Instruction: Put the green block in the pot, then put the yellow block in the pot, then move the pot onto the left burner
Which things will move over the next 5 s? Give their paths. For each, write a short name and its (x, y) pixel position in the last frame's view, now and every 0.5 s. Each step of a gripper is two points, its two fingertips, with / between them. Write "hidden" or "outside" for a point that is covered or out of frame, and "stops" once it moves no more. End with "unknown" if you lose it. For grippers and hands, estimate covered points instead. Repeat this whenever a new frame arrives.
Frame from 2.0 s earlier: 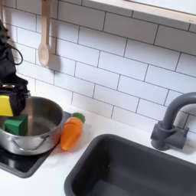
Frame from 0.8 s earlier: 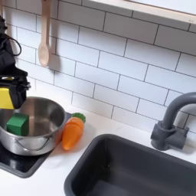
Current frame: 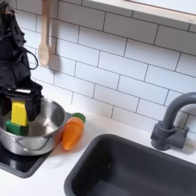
yellow block: (21, 112) (21, 112) (22, 111) (28, 115) (35, 126) (37, 130) stops
gripper: (10, 109)/(32, 113) (9, 113)/(32, 117) (11, 109)/(34, 112) (16, 106)/(40, 109) (20, 106)/(44, 109) (1, 103)/(25, 105) outside/(15, 115) outside/(19, 122) outside/(19, 122) outside/(18, 115) outside/(18, 115)

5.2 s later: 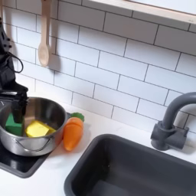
green block: (15, 125) (15, 125) (16, 125) (19, 125) (16, 127) (17, 128) (16, 129) (17, 128) (19, 125) (12, 122) (4, 120)
yellow block: (37, 130) (37, 130) (37, 130) (38, 130) (41, 132) (41, 132) (42, 133) (41, 131) (41, 128) (33, 124) (21, 120)
steel pot: (32, 126) (32, 126) (32, 127) (32, 127) (34, 129) (34, 129) (35, 130) (34, 128) (33, 125) (25, 121) (12, 117)
gripper: outside/(18, 115) outside/(19, 112) outside/(23, 110) (6, 110)/(28, 113) (8, 112)/(24, 114) (7, 112)/(23, 115) (6, 112)/(15, 113) (7, 112)/(8, 112) (6, 110)/(6, 110) outside outside

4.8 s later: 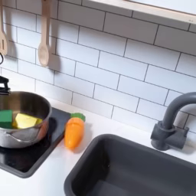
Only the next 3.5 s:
yellow block: (26, 122) (12, 116) (1, 111) hidden hidden hidden hidden hidden
steel pot: (17, 119) (4, 114) (0, 108) (0, 104) (0, 101) stops

